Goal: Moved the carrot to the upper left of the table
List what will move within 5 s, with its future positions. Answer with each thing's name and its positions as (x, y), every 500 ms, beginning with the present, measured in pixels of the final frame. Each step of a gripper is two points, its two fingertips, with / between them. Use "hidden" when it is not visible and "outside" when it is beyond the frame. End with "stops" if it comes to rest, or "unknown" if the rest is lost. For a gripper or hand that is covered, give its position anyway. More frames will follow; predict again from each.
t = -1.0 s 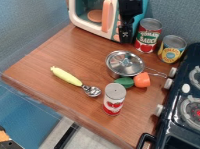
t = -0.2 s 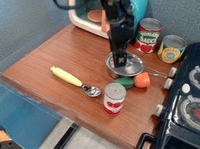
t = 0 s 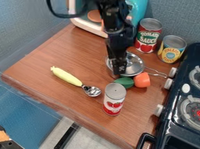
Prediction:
orange toy carrot with green top: (134, 81) (134, 81) (134, 81) (135, 80) (135, 82) (133, 80) (116, 51) (83, 23) (70, 32) (66, 34) (65, 34)
steel pot with wire handle: (127, 66) (127, 66) (127, 63) (131, 60) (133, 58) stops
steel pot lid: (126, 63) (126, 63) (126, 60) (130, 56) (132, 54) stops
black robot gripper: (120, 74)/(115, 62) (128, 87)/(121, 74) (131, 92)/(124, 77) (127, 90)/(121, 78) (124, 89)/(120, 80) (120, 86)/(117, 79) (100, 60)/(96, 55) (71, 35)/(66, 33) (62, 42)/(56, 40) (60, 45)/(53, 43) (66, 42)/(55, 39)

